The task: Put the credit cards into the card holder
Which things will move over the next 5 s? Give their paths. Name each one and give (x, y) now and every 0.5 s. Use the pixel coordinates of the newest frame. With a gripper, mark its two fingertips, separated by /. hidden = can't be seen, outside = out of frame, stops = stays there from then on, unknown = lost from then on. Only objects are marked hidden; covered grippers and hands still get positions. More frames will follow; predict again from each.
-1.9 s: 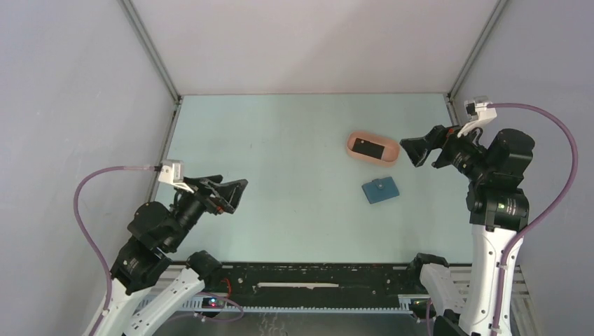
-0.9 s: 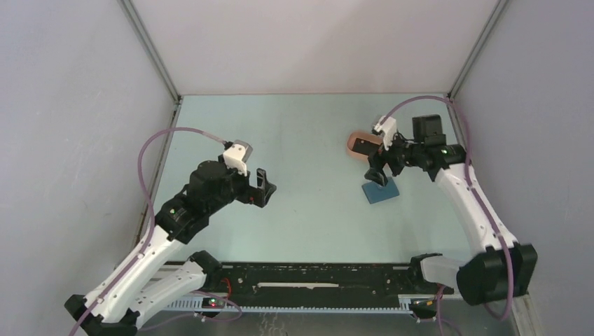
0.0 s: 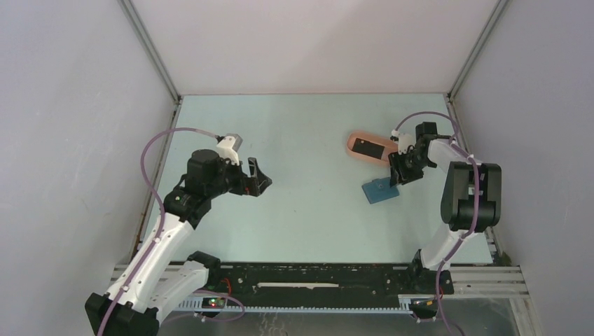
blue card holder: (381, 190) (356, 205) (351, 208) (351, 209) (351, 209) (351, 210) (345, 217) (341, 222) (342, 223) (330, 219) (325, 218)
robot's left gripper: (249, 176)/(270, 180) (250, 176)/(271, 180) (262, 180)/(280, 185) (287, 201)/(300, 204) (303, 212)/(316, 213) (308, 216)/(319, 215) (314, 218)/(325, 216) (320, 212)/(331, 216) (333, 213)/(334, 213) (327, 209)/(327, 209) (310, 210)/(310, 210)
robot's right gripper: (391, 186)/(400, 183) (373, 196)/(373, 196) (358, 212)/(360, 200) (354, 212)/(352, 200) (350, 210)/(349, 201) (349, 203)/(349, 203) (338, 203)/(338, 203) (334, 210)/(334, 210) (333, 211)/(333, 211) (343, 211)/(340, 192) (352, 231)/(343, 210)

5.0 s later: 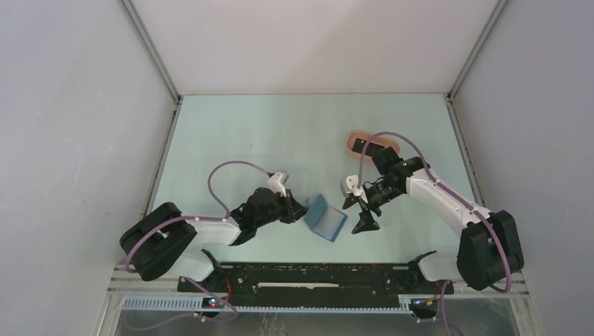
blue card holder: (325, 218) (318, 218) (323, 219) (325, 220) (326, 220) (324, 220) (325, 222) (327, 224) (328, 226) stops
robot's left gripper: (308, 210)/(308, 210) (286, 213)/(289, 212) (274, 199)/(284, 199) (306, 231)/(313, 237) (307, 223)/(317, 227) (305, 220)/(318, 225) (308, 219)/(308, 220) (310, 223)/(310, 223) (313, 226)/(313, 226) stops
robot's right gripper: (352, 231)/(343, 210) (344, 225)/(341, 213) (343, 221)/(342, 215) (340, 226)/(340, 226) (331, 218)/(331, 218) (315, 209)/(315, 209) (317, 213)/(317, 213) (340, 230)/(333, 214) (338, 230)/(334, 223) (341, 236)/(333, 224) (341, 237)/(333, 225)

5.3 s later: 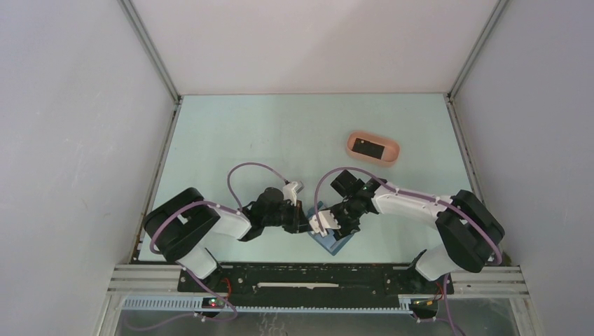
robot's left gripper: (314, 228)/(314, 228) (315, 228)/(315, 228) (316, 229)/(316, 229) (316, 229)/(316, 229) (301, 224)/(306, 225) (312, 237)/(314, 238) (326, 235)/(328, 236) (309, 242)/(311, 243) (305, 239)/(310, 242) (310, 235)/(318, 241) (314, 235)/(324, 243)
robot's right gripper: (340, 235)/(332, 223) (336, 231)/(330, 219) (331, 221)/(326, 208) (327, 218)/(325, 204) (325, 217)/(323, 204) (324, 218)/(323, 205) (327, 219)/(326, 206) (324, 219)/(323, 206) (321, 220)/(321, 208) (322, 224)/(322, 213) (321, 224)/(321, 213)

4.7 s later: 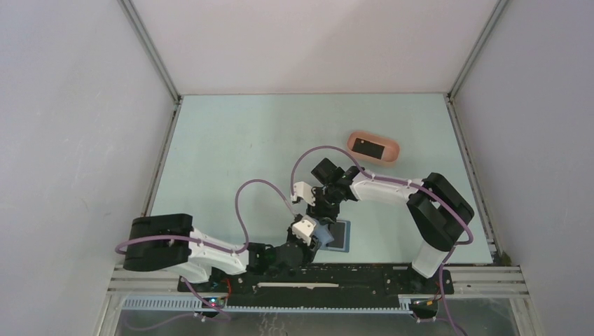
robot's left gripper: (312, 235)/(321, 242) (312, 235)/(324, 244) (315, 234)/(329, 244) (311, 235)/(318, 239) (301, 233)/(304, 234) (291, 231)/(296, 231) (288, 221)/(297, 223) (294, 217)/(304, 222) (270, 180)/(286, 183) (243, 173)/(266, 178) (240, 178)/(264, 183)
robot's right gripper: (321, 224)/(321, 213) (321, 225)/(321, 214) (321, 225)/(321, 214) (321, 225)/(322, 212) (323, 217)/(324, 209) (311, 224)/(311, 224) (311, 222)/(311, 222) (325, 195)/(325, 194) (353, 163)/(366, 149) (347, 146)/(357, 138) (356, 151)/(362, 148)

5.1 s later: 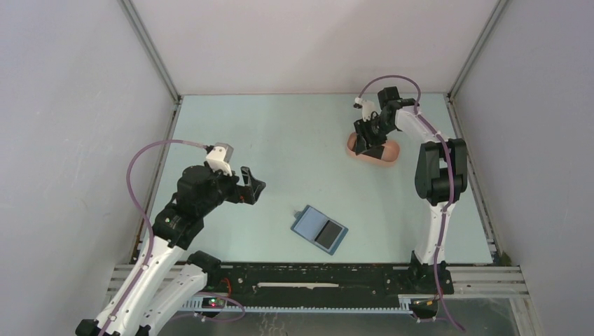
pink oval tray: (373, 149) (373, 149) (373, 149) (373, 158) (372, 179) (377, 191) (385, 187) stops
black credit card: (368, 148) (368, 148) (368, 148) (368, 157) (366, 178) (371, 190) (379, 188) stops
robot's left gripper: (240, 178)/(263, 183) (239, 177)/(263, 182) (239, 177)/(263, 182) (239, 177)/(263, 182) (239, 177)/(262, 182) (245, 180)/(267, 186) (248, 181)/(270, 186) (263, 182)/(281, 185) (309, 180)/(326, 181) (343, 177)/(359, 177) (356, 184)/(367, 184)
robot's right gripper: (358, 153)/(364, 151) (362, 155)/(369, 152) (362, 156)/(369, 153) (364, 169)/(371, 166) (367, 207)/(371, 201) (389, 202)/(396, 197) (405, 174)/(414, 168) (390, 175)/(399, 173) (386, 180)/(398, 182) (387, 180)/(401, 183) (380, 180)/(394, 182)

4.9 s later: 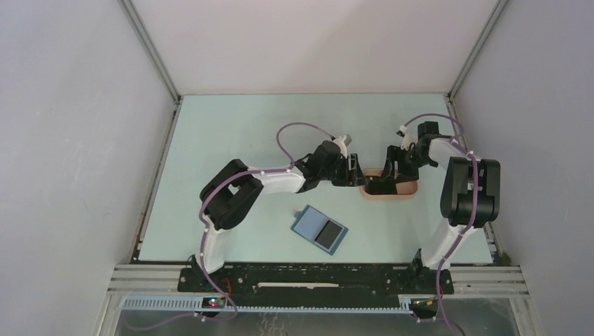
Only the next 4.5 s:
white credit card with black stripe: hidden hidden hidden hidden hidden (382, 188) (384, 189) (386, 190) (392, 190) (397, 189)
robot's left gripper: (356, 182)/(368, 183) (355, 190)/(363, 190) (352, 192)/(360, 192) (354, 191)/(361, 191) (354, 191)/(362, 191) (356, 191)/(362, 191) (356, 190)/(361, 189) (357, 189)/(362, 189) (359, 190)/(364, 190) (362, 188)/(370, 188)
robot's right gripper: (381, 180)/(394, 182) (375, 179)/(387, 182) (374, 176)/(383, 180) (369, 178)/(374, 182) (372, 184)/(381, 187) (367, 186)/(376, 189) (367, 182)/(374, 186) (366, 180)/(371, 184) (364, 182)/(369, 185) (370, 181)/(374, 183)

